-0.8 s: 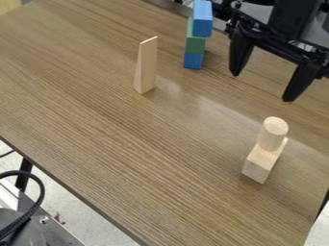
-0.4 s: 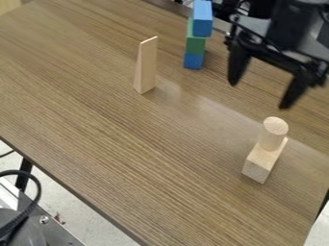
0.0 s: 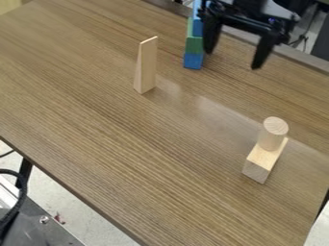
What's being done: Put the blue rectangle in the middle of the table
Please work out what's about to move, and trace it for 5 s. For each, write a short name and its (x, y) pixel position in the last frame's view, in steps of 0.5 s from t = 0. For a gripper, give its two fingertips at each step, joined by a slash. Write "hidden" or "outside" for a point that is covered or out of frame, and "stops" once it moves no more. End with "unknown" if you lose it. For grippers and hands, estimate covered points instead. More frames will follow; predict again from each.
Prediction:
blue rectangular block: (203, 18) (203, 18) (203, 18) (203, 18) (203, 18) (204, 21) (217, 33) (230, 46) (243, 59) (252, 91) (245, 97)
black robot gripper: (208, 53)/(254, 68) (200, 38)/(243, 51) (191, 23)/(232, 34) (182, 14)/(219, 23) (180, 8)/(215, 16) (182, 20)/(217, 29) (197, 34)/(229, 44) (211, 47)/(241, 59) (226, 61)/(253, 74) (235, 92)/(261, 107) (230, 98)/(254, 113)

